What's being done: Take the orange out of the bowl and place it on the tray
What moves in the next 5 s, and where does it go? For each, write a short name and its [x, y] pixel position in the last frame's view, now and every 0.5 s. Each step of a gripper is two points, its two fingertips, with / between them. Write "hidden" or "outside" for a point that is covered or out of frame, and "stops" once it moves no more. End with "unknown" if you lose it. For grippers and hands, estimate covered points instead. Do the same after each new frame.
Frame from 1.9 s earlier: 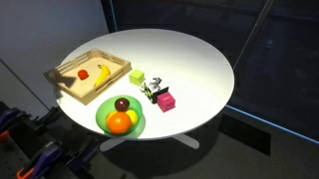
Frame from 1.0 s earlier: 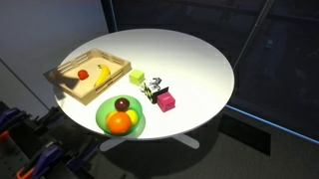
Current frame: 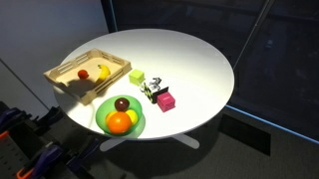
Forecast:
gripper: outside [24, 2]/outside [57, 19]/[47, 9] [73, 35]/[60, 23] [74, 35]/[61, 22] [76, 42]/[62, 28] [99, 66]/[83, 52] [113, 89]/[97, 75] [118, 103]/[102, 88] [124, 110]/[107, 95] [129, 112]/[111, 98]

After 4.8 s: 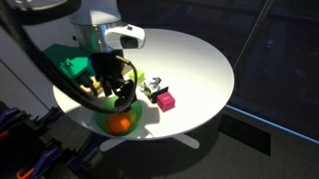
large orange: [119, 123] [119, 123] [119, 123] [119, 123] [119, 123] [119, 123] [119, 123] [120, 123] [119, 122] [117, 119] [114, 106]
gripper: [127, 111]/[110, 97] [129, 114]/[111, 100] [127, 118]/[110, 105] [127, 122]/[109, 108] [128, 124]/[110, 110] [129, 127]/[111, 112] [129, 128]/[112, 114] [128, 128]/[115, 117] [127, 127]/[114, 117] [125, 123]/[112, 112] [119, 111]/[107, 100]

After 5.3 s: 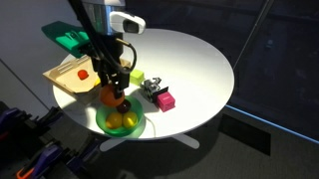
large orange: [112, 95] [107, 80] [102, 65] [100, 64] [100, 64] [97, 60] [92, 51] [89, 46] [87, 47] [86, 52] [87, 55]
gripper: [118, 99]/[106, 89] [114, 77]/[101, 70] [108, 65]/[95, 59] [106, 65]/[93, 59] [106, 65]/[93, 59] [103, 61]/[90, 56] [98, 50]/[85, 47] [94, 44]/[81, 42] [92, 44]/[79, 43] [91, 51]/[79, 50] [92, 53]/[80, 52]

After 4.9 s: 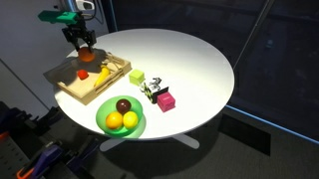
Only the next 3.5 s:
large orange: [87, 54] [89, 58] [88, 60] [87, 61] [87, 62] [85, 65] [83, 64] [85, 64]
gripper: [92, 53]/[80, 52] [94, 57]/[82, 55] [94, 60]/[83, 58] [97, 58]/[82, 57] [96, 58]/[81, 56] [94, 55]/[80, 53] [94, 50]/[80, 48] [93, 49]/[79, 47]

